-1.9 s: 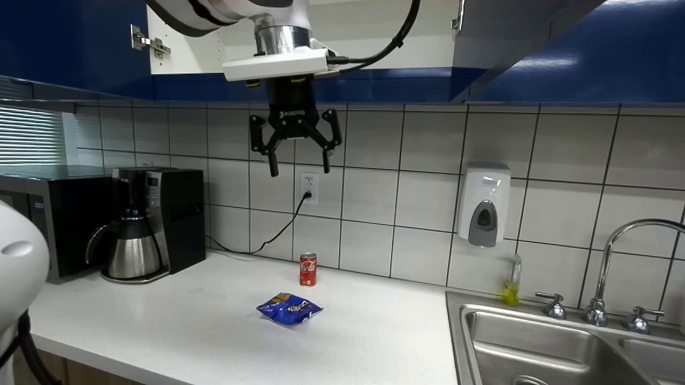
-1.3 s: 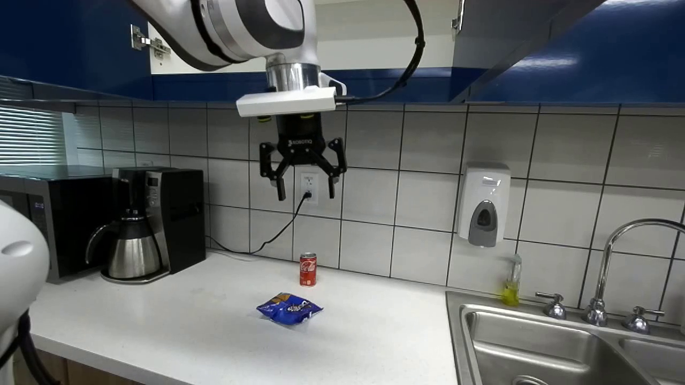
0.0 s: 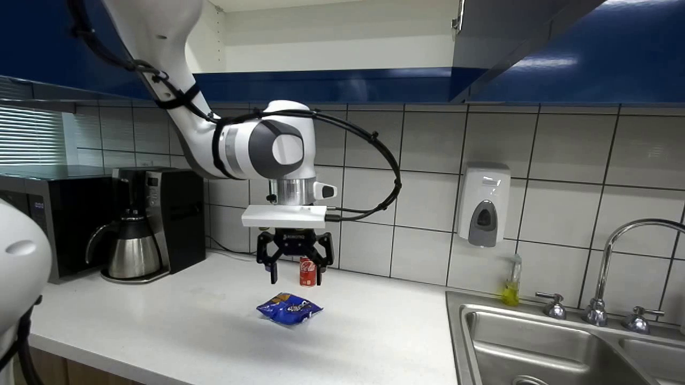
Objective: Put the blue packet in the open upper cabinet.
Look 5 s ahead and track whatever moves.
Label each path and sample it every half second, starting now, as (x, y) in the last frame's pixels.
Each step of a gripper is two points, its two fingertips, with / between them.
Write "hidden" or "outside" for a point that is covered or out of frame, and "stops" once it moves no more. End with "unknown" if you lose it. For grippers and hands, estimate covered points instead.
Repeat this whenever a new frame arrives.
gripper: (318, 282)/(276, 283) (313, 298)/(274, 299) (314, 298)/(279, 301) (311, 293)/(279, 296) (306, 296)/(274, 299) (303, 302)/(272, 305) (304, 306)/(272, 309) (299, 309)/(282, 310) (298, 302)/(295, 302) stops

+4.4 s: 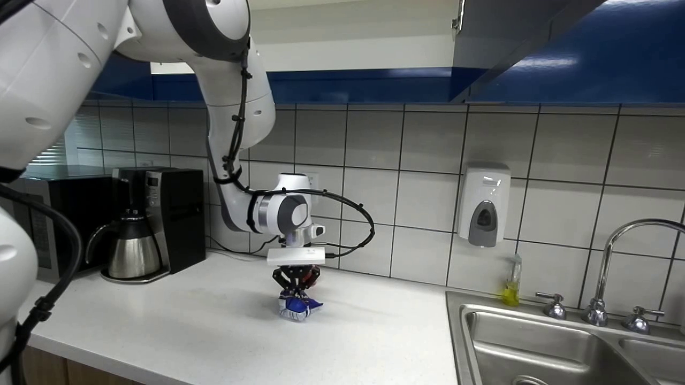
blue snack packet: (299, 307) (299, 307) (301, 302) (298, 295) (296, 287) (288, 280) (275, 276) (253, 268) (225, 258) (197, 248) (176, 238)
gripper: (298, 301)/(297, 301) (299, 300)/(297, 300) (300, 296)/(299, 296) (304, 289)/(302, 289) (300, 282)/(298, 282) (294, 273)/(293, 273) (280, 270)/(279, 270) (257, 263)/(256, 263) (232, 251)/(230, 251) (202, 242)/(200, 242) (182, 231)/(180, 231)

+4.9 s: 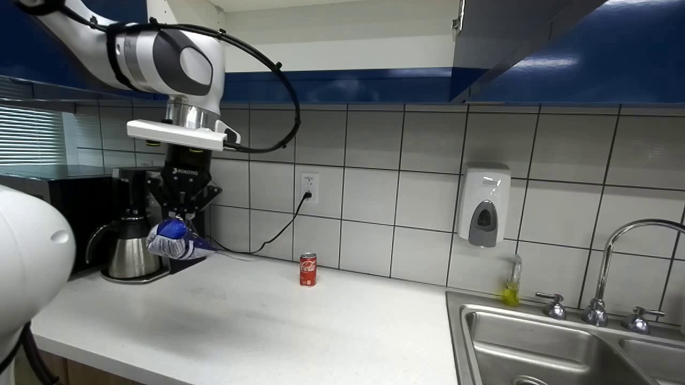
blue snack packet: (177, 240) (177, 228) (185, 208) (191, 184) (193, 158) (188, 132) (189, 107) (199, 85) (208, 66) (211, 54) (226, 50)
gripper: (183, 232)/(181, 232) (183, 221)/(180, 221) (191, 199)/(189, 199) (197, 177)/(195, 176) (198, 152)/(196, 152) (189, 126)/(187, 126) (194, 99)/(191, 99) (204, 77)/(202, 77) (211, 60)/(209, 60) (211, 46)/(210, 46) (226, 43)/(224, 43)

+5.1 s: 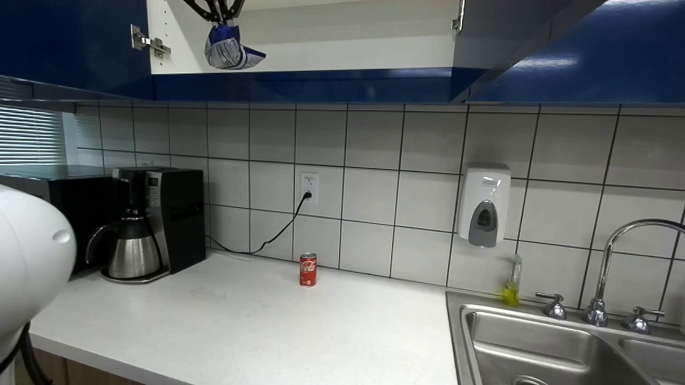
blue snack packet: (231, 49) (248, 52) (260, 58) (265, 54) (278, 55) (290, 58) (299, 61) (297, 63) stops
gripper: (230, 42)/(229, 43) (248, 44)/(246, 44) (260, 50)/(258, 51) (263, 44)/(261, 44) (278, 47)/(276, 48) (291, 52)/(290, 53) (302, 57)/(300, 58) (314, 60)/(295, 68) (319, 57)/(288, 68) (318, 53)/(288, 65) (315, 46)/(285, 58)

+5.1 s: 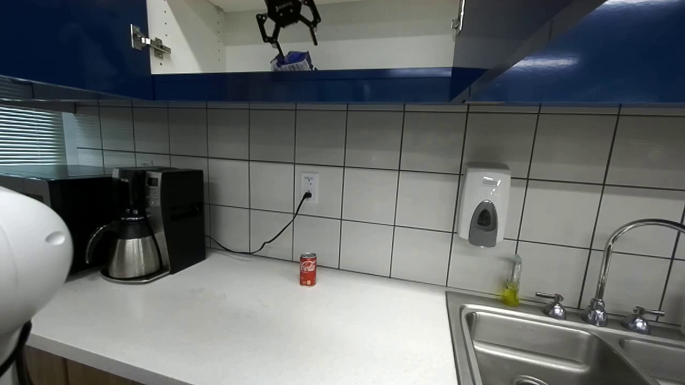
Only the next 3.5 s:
gripper: (315, 45)/(285, 57) (307, 33)/(277, 46) (297, 26)/(265, 38) (278, 23)/(242, 34) (262, 33)/(220, 41) (243, 52)/(197, 57) (229, 84)/(182, 87) (218, 114)/(168, 116)

